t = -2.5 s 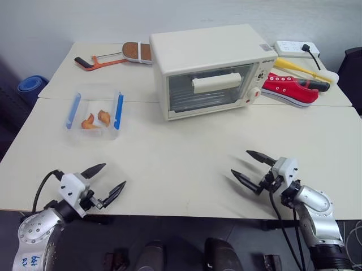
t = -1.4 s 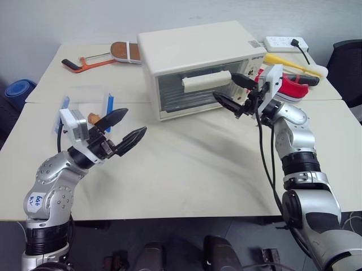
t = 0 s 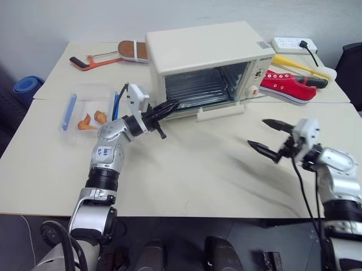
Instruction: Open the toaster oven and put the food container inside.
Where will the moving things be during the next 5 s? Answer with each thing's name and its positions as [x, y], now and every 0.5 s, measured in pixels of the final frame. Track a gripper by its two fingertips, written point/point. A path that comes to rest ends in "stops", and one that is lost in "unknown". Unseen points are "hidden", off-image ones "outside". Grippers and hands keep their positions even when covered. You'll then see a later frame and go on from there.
clear plastic food container with blue clips: [92, 114] [92, 114] [93, 114] [94, 113] [95, 113] [101, 115] [122, 121] [165, 133] [182, 133] [199, 134] [205, 131]
glass toaster oven door with white handle: [212, 106] [212, 120] [212, 128] stops
V-shaped roasted chicken wing: [85, 124] [86, 123] [86, 123] [87, 123] [89, 124] [93, 121] [112, 127] [148, 136] [162, 133] [177, 129] [183, 127]
small roasted chicken piece: [100, 117] [101, 118] [102, 118] [103, 118] [104, 118] [109, 118] [119, 127] [147, 145] [161, 142] [176, 139] [183, 138]
left gripper: [179, 100]/[180, 103] [139, 123]/[148, 125] [84, 142]/[104, 146] [82, 124]/[89, 127] [92, 117]/[96, 121] [89, 122]/[92, 125] [103, 127]/[104, 130] [137, 129]/[137, 134] [157, 119]/[157, 124] [177, 109]/[177, 114] [183, 112]/[183, 116]
right gripper: [262, 120]/[247, 141] [261, 128]/[247, 152] [244, 132]/[231, 159] [241, 130]/[229, 160] [242, 131]/[228, 160] [242, 130]/[227, 159] [250, 133]/[234, 161] [262, 139]/[245, 164] [271, 145]/[252, 168] [280, 150]/[259, 172] [265, 153]/[250, 171]

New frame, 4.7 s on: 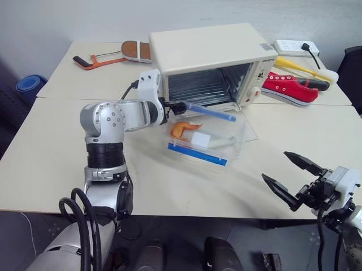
clear plastic food container with blue clips: [205, 134] [206, 129] [206, 123] [204, 99] [199, 90] [195, 87] [193, 82] [193, 84] [193, 86] [190, 86] [189, 84]
glass toaster oven door with white handle: [213, 129] [214, 129] [214, 129] [209, 127] [206, 124] [205, 124] [204, 124] [203, 124] [203, 124] [201, 119] [195, 90]
V-shaped roasted chicken wing: [183, 128] [183, 127] [183, 125] [184, 106] [177, 95] [174, 88] [172, 81] [174, 87] [176, 91] [173, 91] [171, 87]
small roasted chicken piece: [182, 138] [185, 138] [189, 137] [190, 111] [185, 99] [182, 92] [179, 84] [183, 92] [186, 96] [183, 96] [181, 92]
left gripper: [185, 105]/[186, 110] [182, 124]/[183, 128] [181, 154]/[182, 156] [195, 118]/[196, 120] [185, 117]/[186, 119] [179, 111]/[180, 113] [175, 100]/[176, 102] [155, 117]/[158, 122] [135, 130]/[142, 145] [128, 125]/[140, 145] [127, 128]/[139, 146]
right gripper: [283, 152]/[262, 174] [252, 151]/[240, 165] [217, 147]/[216, 150] [212, 112]/[212, 114] [211, 113]/[211, 115] [214, 106]/[214, 108] [218, 94]/[217, 97] [242, 106]/[241, 109] [254, 127]/[253, 129] [241, 122]/[240, 124] [233, 82]/[231, 85]

